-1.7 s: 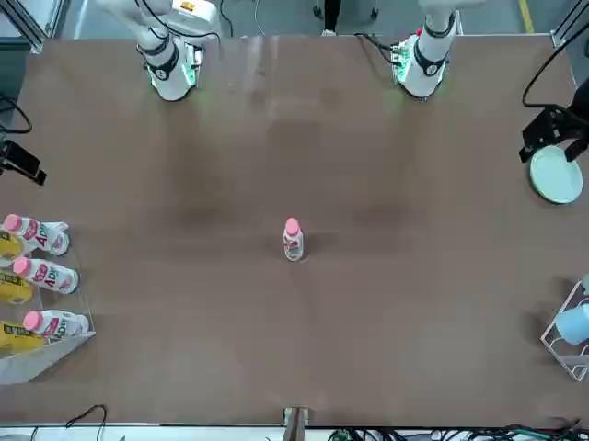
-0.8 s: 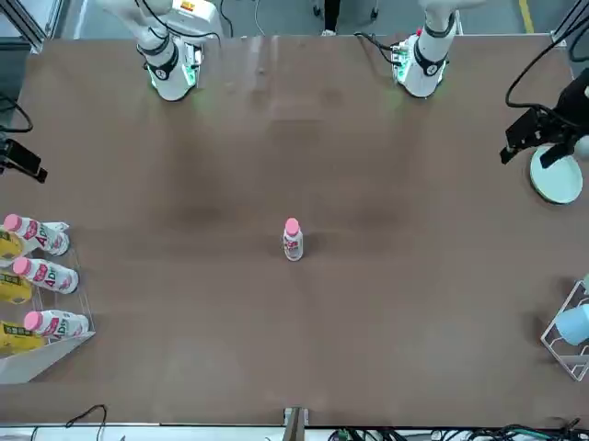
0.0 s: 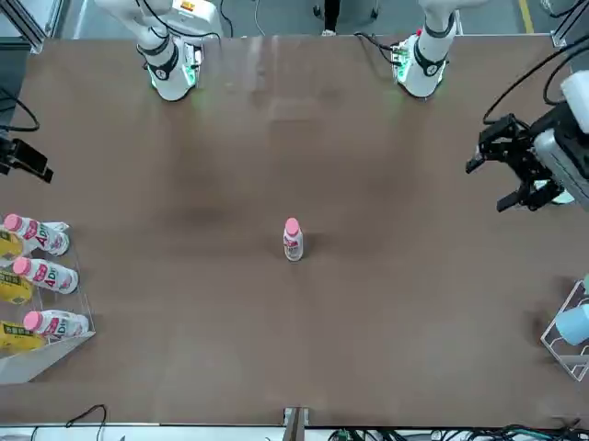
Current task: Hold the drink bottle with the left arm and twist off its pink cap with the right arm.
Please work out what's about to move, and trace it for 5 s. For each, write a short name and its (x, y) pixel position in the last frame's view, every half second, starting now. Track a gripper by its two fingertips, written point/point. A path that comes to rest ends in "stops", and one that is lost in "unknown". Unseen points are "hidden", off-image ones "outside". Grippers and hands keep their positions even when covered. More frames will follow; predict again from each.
left gripper: (49, 182)/(52, 174) (51, 181)/(54, 173) (54, 181)/(56, 173) (60, 181)/(62, 173) (63, 185)/(65, 176) (65, 189)/(67, 181) (82, 193)/(82, 184) (90, 194)/(90, 186) (92, 195)/(92, 187) stops
right gripper: (467, 171)/(499, 209) (448, 184)/(473, 230) (426, 196)/(446, 246) (395, 200)/(414, 246) (366, 212)/(382, 255) (339, 226)/(351, 266) (324, 224)/(334, 263) (316, 224)/(323, 261) (311, 225)/(317, 261) (306, 226)/(311, 261) (303, 227)/(307, 261)

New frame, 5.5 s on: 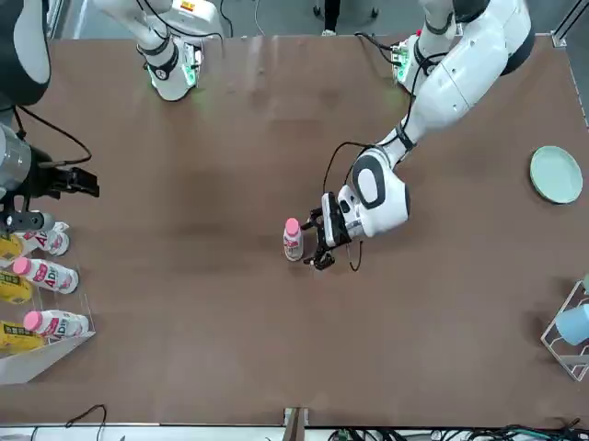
left gripper: (98, 196)/(98, 187) (98, 196)/(98, 187) (98, 197)/(98, 188) (103, 201)/(103, 192) (105, 203)/(105, 194) (105, 203)/(105, 195) (105, 203)/(105, 195) (104, 203)/(104, 195) (106, 203)/(106, 195) (112, 203)/(112, 195) (119, 203)/(119, 195)
right gripper: (301, 228)/(305, 262) (300, 222)/(304, 255) (298, 218)/(301, 251) (298, 220)/(302, 253) (299, 223)/(302, 256) (299, 225)/(302, 259) (299, 228)/(302, 261) (297, 227)/(299, 259) (295, 228)/(296, 258) (293, 233)/(295, 257) (292, 239)/(294, 257)

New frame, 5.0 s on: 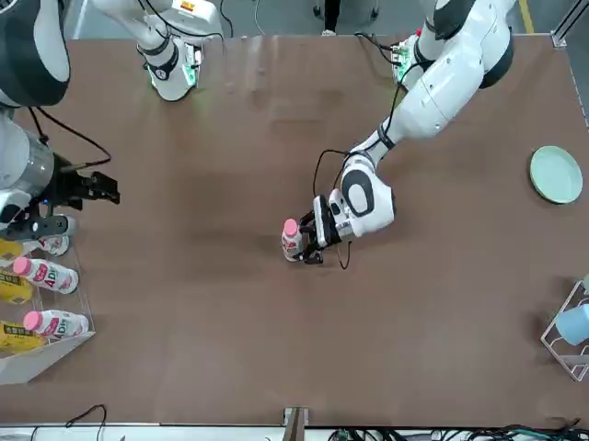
left gripper: (119, 203)/(119, 195) (163, 215)/(163, 207) (226, 225)/(229, 215) (266, 229)/(270, 218) (285, 232)/(291, 221) (292, 236)/(299, 224) (291, 240)/(298, 227) (291, 238)/(299, 226) (288, 239)/(297, 226) (286, 240)/(294, 227) (286, 238)/(292, 227)

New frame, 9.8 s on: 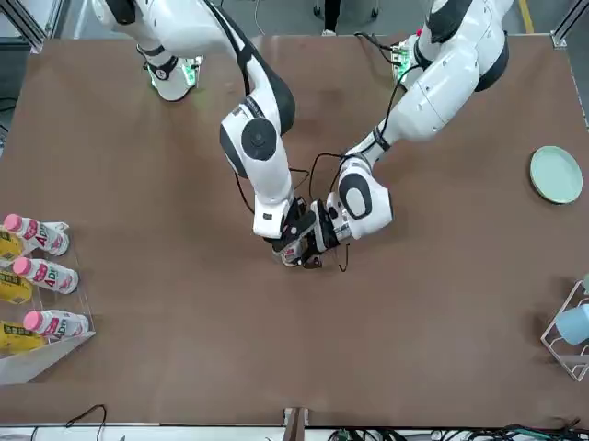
white drink bottle: (291, 248) (291, 249) (292, 251) (293, 254) (294, 255) (294, 255) (294, 255) (294, 255) (294, 255) (294, 257) (297, 263)
pink bottle cap: (288, 232) (289, 232) (289, 232) (288, 232) (287, 233) (269, 239) (248, 245) (231, 247) (237, 255) (241, 259) (242, 261)
left gripper: (294, 236)/(283, 229) (294, 236)/(283, 229) (294, 236)/(283, 229) (294, 236)/(283, 229) (293, 237)/(282, 230) (274, 243)/(263, 236) (253, 248)/(242, 241) (237, 251)/(226, 244) (243, 259)/(232, 252) (247, 263)/(236, 256) (232, 255)/(222, 244)
right gripper: (291, 243)/(292, 261) (291, 243)/(292, 262) (292, 246)/(293, 264) (292, 248)/(295, 268) (293, 250)/(296, 269) (293, 250)/(296, 269) (293, 250)/(296, 269) (293, 250)/(296, 269) (294, 245)/(299, 271) (298, 243)/(302, 278) (303, 251)/(310, 287)

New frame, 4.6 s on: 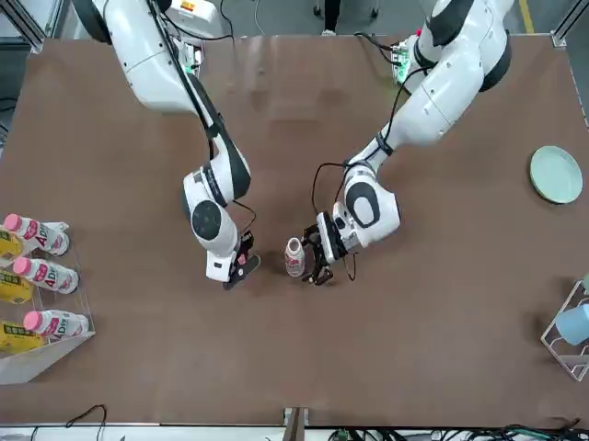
white drink bottle: (294, 258) (297, 264) (300, 270) stops
left gripper: (248, 264)/(237, 256) (228, 252)/(218, 240) (208, 241)/(200, 225) (142, 202)/(137, 189) (76, 163)/(74, 154) (56, 149)/(56, 140) (41, 153)/(43, 144) (36, 161)/(39, 152) (37, 168)/(40, 159) (43, 171)/(45, 162) (45, 169)/(48, 160)
right gripper: (299, 243)/(303, 279) (305, 253)/(312, 288) (310, 263)/(321, 298) (327, 269)/(342, 298) (352, 273)/(368, 293) (398, 272)/(402, 281) (441, 250)/(444, 257) (493, 220)/(495, 228) (513, 203)/(516, 212) (514, 200)/(518, 209) (502, 202)/(505, 211)

